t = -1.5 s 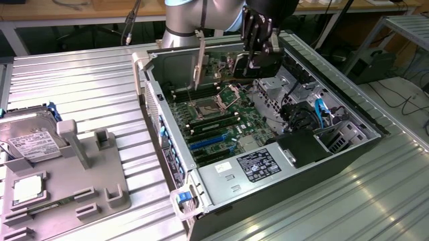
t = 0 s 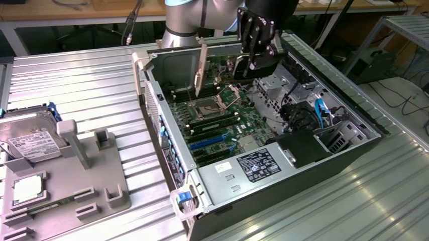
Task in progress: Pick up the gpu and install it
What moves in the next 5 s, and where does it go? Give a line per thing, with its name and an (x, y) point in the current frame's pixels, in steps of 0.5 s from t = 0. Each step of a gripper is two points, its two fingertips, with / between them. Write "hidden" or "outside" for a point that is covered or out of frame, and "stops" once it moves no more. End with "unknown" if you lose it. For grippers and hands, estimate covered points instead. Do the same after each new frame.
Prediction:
green graphics card: (238, 66) (237, 69) (236, 71) (235, 73) (233, 76) (232, 79) (227, 88) (221, 99) (218, 104) (217, 108) (216, 110)
gripper: (244, 68)/(248, 75) (244, 70)/(248, 77) (243, 73)/(247, 79) (242, 74)/(246, 81) (241, 77)/(245, 84) (238, 81)/(242, 87) (237, 84)/(241, 91) (229, 98)/(232, 104) (224, 105)/(227, 111) (222, 107)/(225, 113) (221, 108)/(225, 115)

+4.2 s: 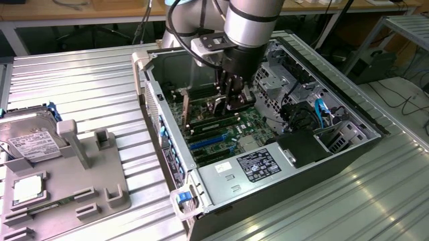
green graphics card: (217, 106) (216, 109) (216, 111) (215, 112) (214, 113) (213, 115) (212, 116) (212, 116) (212, 117) stops
gripper: (223, 106)/(227, 112) (221, 108)/(225, 114) (221, 109)/(225, 115) (221, 110)/(224, 116) (219, 111)/(223, 117) (219, 112)/(223, 119) (220, 114)/(223, 120) (220, 114)/(223, 120) (220, 115)/(224, 121) stops

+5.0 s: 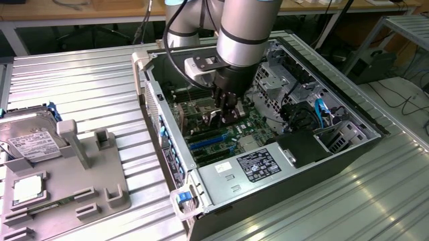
green graphics card: (211, 120) (211, 122) (210, 123) (209, 125) (209, 127) (208, 128) (208, 129) stops
gripper: (219, 118)/(222, 124) (219, 119)/(223, 125) (219, 121)/(222, 127) (219, 122)/(222, 129) (218, 124)/(221, 130) (217, 125)/(221, 131) (217, 126)/(220, 132) stops

